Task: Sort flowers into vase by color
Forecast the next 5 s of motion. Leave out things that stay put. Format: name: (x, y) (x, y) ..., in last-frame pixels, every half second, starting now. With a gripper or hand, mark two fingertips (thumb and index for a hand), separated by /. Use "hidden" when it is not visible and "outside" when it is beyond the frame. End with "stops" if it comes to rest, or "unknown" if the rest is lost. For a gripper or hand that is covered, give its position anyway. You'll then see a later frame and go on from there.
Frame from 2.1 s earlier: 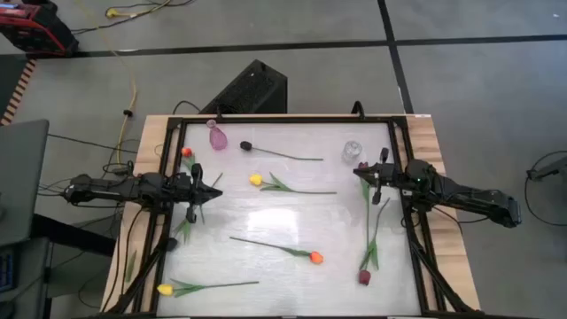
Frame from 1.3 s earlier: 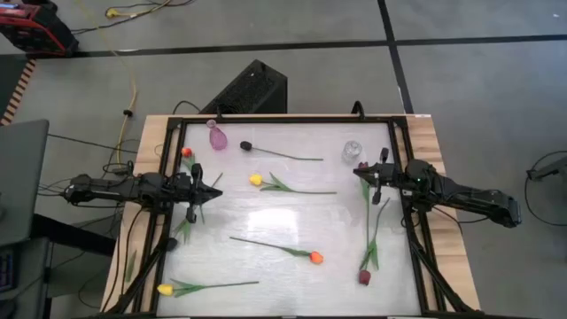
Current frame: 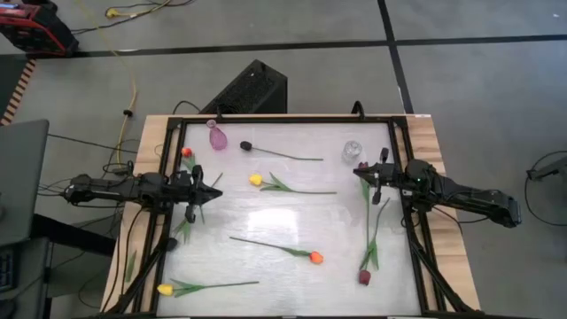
black tulip with bare stem: (281, 153) (281, 153) (281, 153) (281, 153) (281, 153) (281, 153) (281, 153) (282, 155) (274, 149) (262, 140) (245, 118)
robot's left gripper: (222, 195)/(222, 195) (219, 182)/(219, 182) (227, 180)/(227, 180) (237, 187)/(238, 189) (238, 177)/(240, 187) stops
robot's right gripper: (353, 172)/(354, 170) (356, 164)/(356, 162) (341, 159)/(341, 157) (298, 174)/(298, 172) (278, 170)/(279, 164) (286, 154)/(290, 146) (291, 160)/(294, 152) (298, 162)/(298, 161) (284, 148)/(284, 148) (277, 147)/(277, 147) (251, 138)/(251, 138)

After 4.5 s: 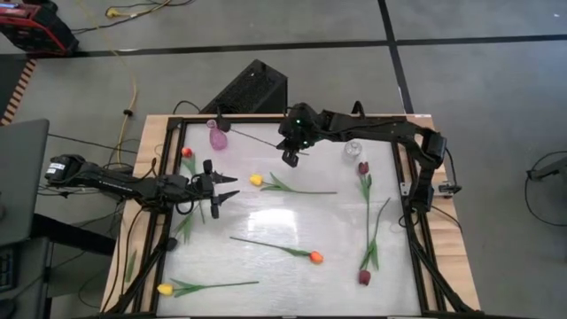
black tulip with bare stem: (262, 140) (245, 118) (228, 96) (221, 81) (211, 83) (225, 79) (243, 81) (234, 96) (227, 101) (222, 107) (223, 109)
robot's left gripper: (238, 180)/(240, 191) (238, 181)/(240, 191) (236, 177)/(239, 187) (234, 180)/(236, 189) (233, 176)/(236, 185) (222, 152)/(227, 162) (213, 126)/(219, 136) (230, 138)/(233, 149) (223, 142)/(225, 153) (228, 139)/(231, 149) (227, 139)/(229, 147)
robot's right gripper: (277, 147)/(277, 147) (251, 138)/(251, 138) (231, 118)/(231, 118) (220, 100)/(220, 100) (215, 102)/(215, 102) (229, 98)/(229, 98) (239, 109)/(238, 109) (231, 124)/(231, 123) (231, 125)/(231, 125) (226, 135)/(226, 135) (226, 133)/(226, 133)

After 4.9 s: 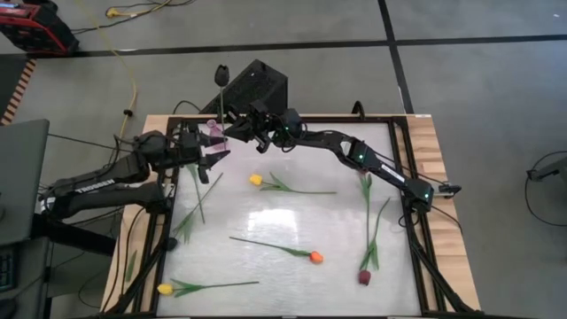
black tulip with bare stem: (222, 108) (225, 112) (228, 116) (227, 116) (223, 113) (220, 111) (222, 105) (225, 97) (227, 92) (224, 98) (221, 103)
robot's left gripper: (227, 140)/(230, 150) (230, 145)/(230, 145) (225, 152)/(225, 152) (223, 152)/(223, 152) (223, 153)/(223, 154) (197, 141)/(203, 147) (192, 143)/(199, 150) stops
robot's right gripper: (226, 133)/(226, 133) (228, 137)/(227, 136) (237, 130)/(226, 122) (235, 126)/(227, 117) (230, 121)/(228, 119) (216, 116)/(216, 115) (216, 98)/(216, 98) (223, 85)/(223, 85) (222, 88)/(222, 88) (220, 97)/(220, 94) (220, 113)/(221, 103)

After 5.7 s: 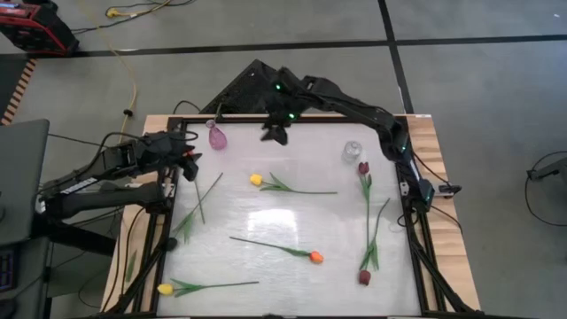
black tulip with green leaves: (193, 213) (193, 213) (193, 213) (193, 213) (193, 213) (193, 213) (194, 211) (196, 201) (211, 188) (214, 192) (216, 197)
robot's left gripper: (198, 149)/(203, 155) (232, 177)/(233, 186) (243, 202)/(241, 212) (241, 202)/(241, 211) (211, 189)/(216, 196) (203, 191)/(208, 197) (202, 196)/(207, 201) (211, 188)/(211, 188) (228, 175)/(228, 176) (231, 174)/(231, 174) (234, 180)/(234, 180)
robot's right gripper: (263, 142)/(265, 131) (298, 190)/(299, 178) (329, 223)/(329, 207) (323, 229)/(322, 213) (300, 223)/(295, 208) (305, 212)/(300, 198) (314, 215)/(309, 201) (313, 209)/(309, 195) (283, 178)/(281, 162) (262, 180)/(258, 165) (255, 191)/(247, 178)

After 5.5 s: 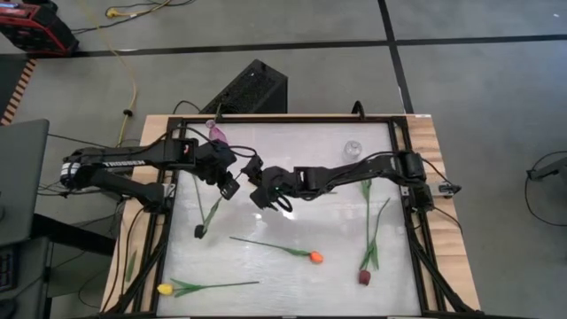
black tulip with green leaves: (219, 201) (217, 200) (215, 204) (234, 224) (235, 212) (209, 164) (209, 171) (217, 165) (227, 160) (237, 156) (240, 138)
robot's left gripper: (236, 183)/(236, 183) (236, 185)/(236, 185) (237, 181)/(237, 181) (227, 157)/(229, 162) (233, 171)/(233, 177) (235, 174)/(234, 181) (236, 170)/(236, 170) (233, 161)/(233, 161) (241, 166)/(241, 166) (246, 164)/(246, 164) (248, 161)/(248, 161)
robot's right gripper: (249, 178)/(242, 168) (246, 168)/(245, 166) (253, 182)/(253, 182) (270, 207)/(270, 207) (260, 198)/(260, 198) (246, 179)/(246, 179) (247, 181)/(245, 178) (248, 170)/(242, 158) (238, 169)/(233, 155) (237, 167)/(233, 155) (236, 162)/(236, 160)

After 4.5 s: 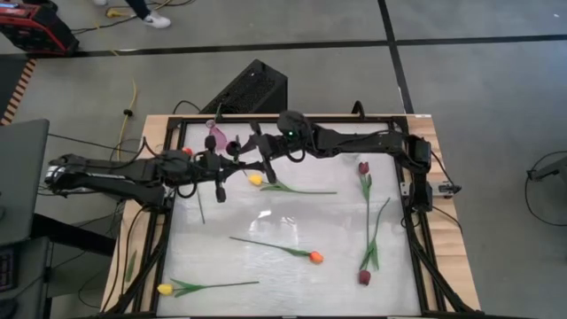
black tulip with green leaves: (237, 156) (240, 138) (243, 121) (240, 108) (231, 104) stops
hand on the left: outside outside outside outside (388, 58)/(383, 61) (453, 106)/(448, 108) (503, 150)/(497, 152) (493, 181)/(486, 183) (524, 269)/(517, 269) outside outside
robot's left gripper: (246, 164)/(246, 164) (248, 161)/(248, 161) (228, 156)/(231, 166) (216, 164)/(222, 172) (209, 155)/(215, 162) stops
robot's right gripper: (237, 167)/(233, 155) (236, 162)/(236, 160) (240, 140)/(239, 139) (230, 122)/(230, 121) (217, 108)/(218, 107) (217, 106)/(217, 105) (216, 108)/(216, 107) (215, 111)/(215, 110) (215, 112)/(215, 110) (212, 117)/(213, 112) (222, 119)/(225, 108)

